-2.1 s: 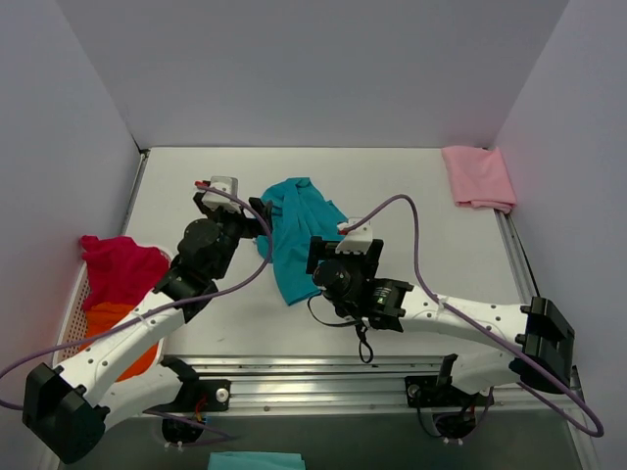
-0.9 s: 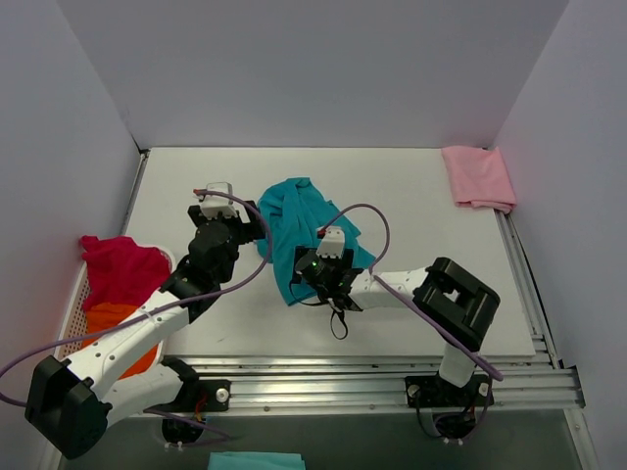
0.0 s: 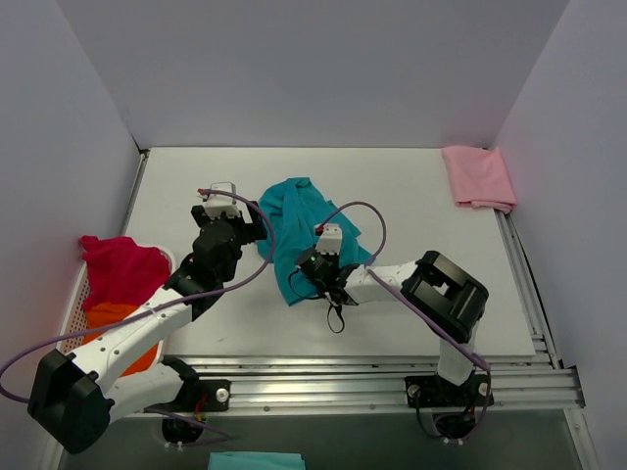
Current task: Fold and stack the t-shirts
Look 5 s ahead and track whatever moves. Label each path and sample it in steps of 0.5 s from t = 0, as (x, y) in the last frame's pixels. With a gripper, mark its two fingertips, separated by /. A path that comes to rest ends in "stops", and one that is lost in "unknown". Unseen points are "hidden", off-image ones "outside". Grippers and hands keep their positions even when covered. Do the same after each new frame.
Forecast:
teal t-shirt: (309, 238) (328, 242) (357, 274) (358, 280) (357, 279) (356, 278) (352, 229) (323, 230) (323, 252) (334, 234) (331, 218)
robot's left gripper: (225, 212)/(259, 209) (224, 211)/(258, 208) (245, 216)/(277, 215) (294, 233)/(321, 237) (322, 242)/(344, 247) (330, 246)/(330, 246) (284, 166)/(284, 166) (211, 169)/(211, 169) (231, 127)/(231, 127) (245, 186)/(266, 187) (227, 154)/(253, 153)
robot's right gripper: (317, 266)/(319, 266) (388, 232)/(390, 233) (415, 254)/(417, 255) (417, 254)/(419, 255) (418, 252)/(420, 253) (418, 250)/(420, 251) (423, 214)/(425, 215) (439, 163)/(441, 162) (389, 85)/(392, 85) (381, 178)/(399, 182) (384, 148)/(417, 160)

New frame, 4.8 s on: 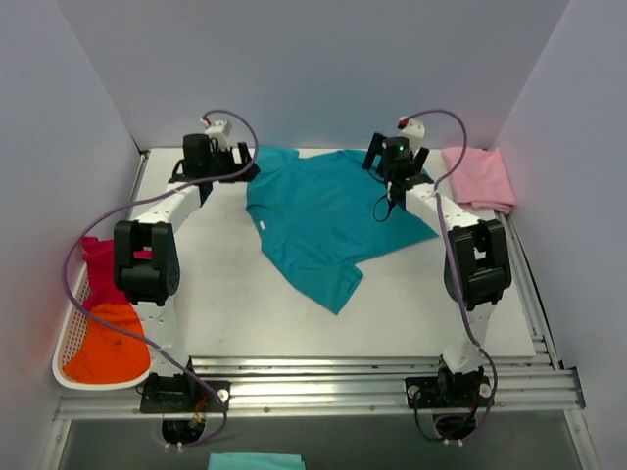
teal t-shirt: (331, 218) (331, 218) (331, 218) (332, 216) (336, 213) (325, 229) (315, 249) (315, 250) (315, 250) (317, 248) (323, 244)
robot's left gripper: (235, 168)/(259, 168) (286, 214)/(312, 214) (299, 283)/(323, 274) (319, 289)/(340, 280) (341, 285)/(341, 285) (288, 292)/(288, 292) (227, 305)/(253, 292) (224, 306)/(250, 293) (242, 286)/(256, 280) (274, 282)/(274, 282) (278, 278)/(278, 278)
robot's right gripper: (373, 157)/(405, 167) (400, 167)/(432, 183) (413, 168)/(445, 188) (418, 173)/(450, 194) (427, 176)/(458, 198) (423, 175)/(455, 196) (355, 177)/(385, 189) (355, 192)/(381, 202) (361, 205)/(383, 213) (369, 205)/(383, 211) (378, 212)/(379, 212)

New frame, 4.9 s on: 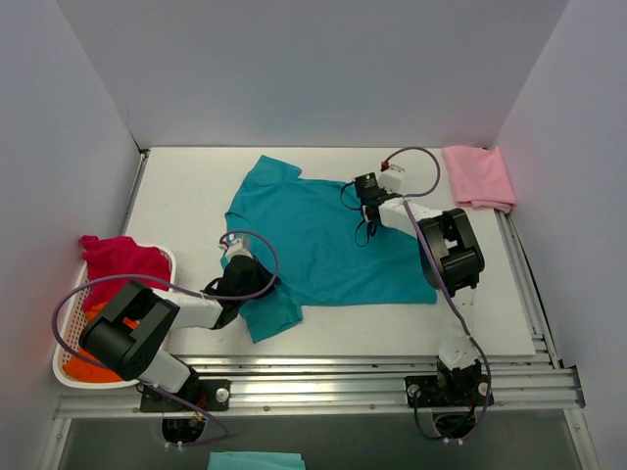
robot's left gripper: (277, 279)/(277, 279) (280, 275)/(280, 275) (279, 276)/(279, 276) (272, 281)/(272, 281) (266, 284)/(266, 284) (265, 288)/(265, 288) (269, 283)/(269, 283) stops
robot's right gripper: (378, 212)/(379, 212) (382, 196)/(383, 197) (388, 168)/(412, 181) (409, 146)/(437, 162) (402, 177)/(424, 192) (389, 185)/(411, 200) (389, 186)/(403, 195) (391, 184)/(401, 191) (396, 193)/(397, 194) (412, 162)/(415, 164) (398, 162)/(422, 179)

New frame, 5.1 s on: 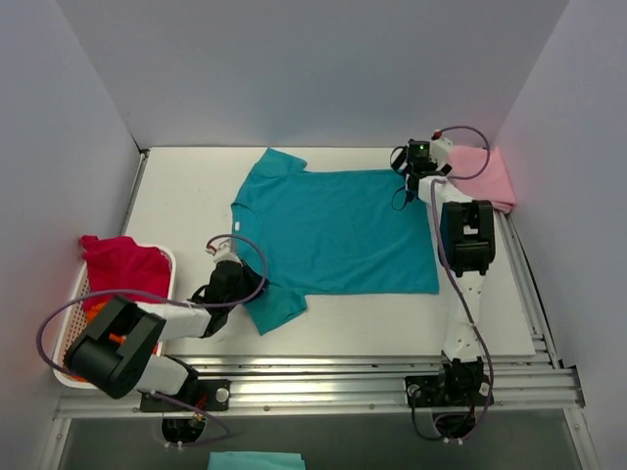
robot's left gripper: (267, 281)/(267, 280) (229, 267)/(253, 257) (225, 312)/(251, 305) (264, 277)/(291, 276) (237, 331)/(267, 324) (258, 321)/(284, 311) (278, 320)/(278, 320) (247, 300)/(247, 300) (238, 296)/(238, 296) stops
robot's right gripper: (402, 164)/(427, 181) (423, 164)/(453, 190) (387, 241)/(419, 259) (377, 243)/(411, 259) (383, 244)/(418, 261) (384, 246)/(419, 262) (385, 247)/(420, 264) (395, 256)/(426, 275) (393, 284)/(419, 305) (401, 285)/(425, 309) (405, 279)/(428, 299)

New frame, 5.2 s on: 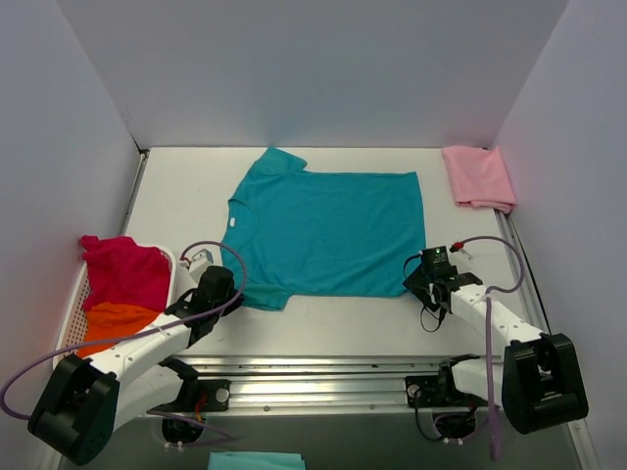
teal t-shirt: (322, 234) (324, 235) (323, 233) (324, 229) (325, 221) (327, 211) (327, 209) (327, 209) (327, 209) (328, 208) (327, 213)
robot's left gripper: (239, 294)/(239, 294) (239, 294)/(239, 294) (235, 289)/(235, 289) (241, 277)/(241, 277) (245, 246)/(245, 246) (244, 215)/(264, 199) (208, 208)/(229, 189) (230, 283)/(253, 264) (237, 268)/(256, 248) (246, 246)/(259, 230) (247, 249)/(247, 249)
robot's right gripper: (409, 287)/(422, 298) (416, 292)/(417, 294) (417, 289)/(419, 291) (417, 271)/(418, 273) (411, 246)/(413, 247) (397, 202)/(420, 223) (412, 187)/(436, 212) (411, 245)/(436, 269) (408, 240)/(430, 264) (420, 235)/(432, 250) (427, 245)/(428, 246)

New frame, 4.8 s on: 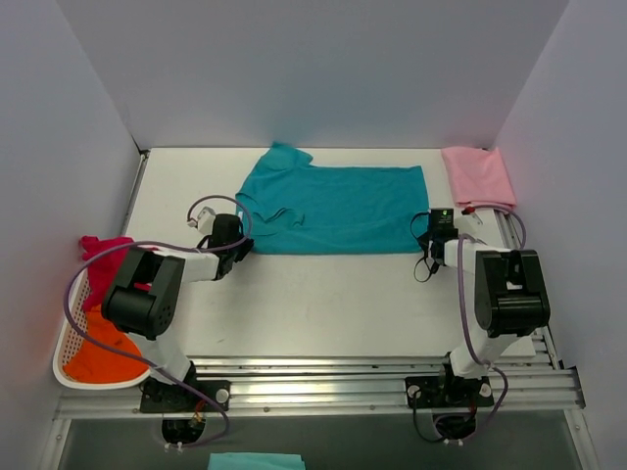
teal t-shirt: (328, 208) (324, 226) (322, 244) stops
robot's left gripper: (249, 244)/(250, 242) (237, 270)/(237, 270) (215, 303)/(234, 279) (216, 240)/(234, 219) (230, 180)/(248, 167) (246, 178)/(265, 166) (251, 178)/(269, 168) (253, 179)/(267, 170) (259, 179)/(266, 176) (263, 180)/(263, 180) (261, 182)/(261, 182)
robot's right gripper: (426, 243)/(427, 244) (432, 256)/(433, 257) (425, 255)/(448, 283) (425, 206)/(447, 232) (417, 186)/(437, 211) (413, 184)/(432, 208) (413, 184)/(432, 208) (412, 187)/(430, 211) (410, 190)/(429, 214) (409, 192)/(428, 215) (408, 185)/(427, 208)

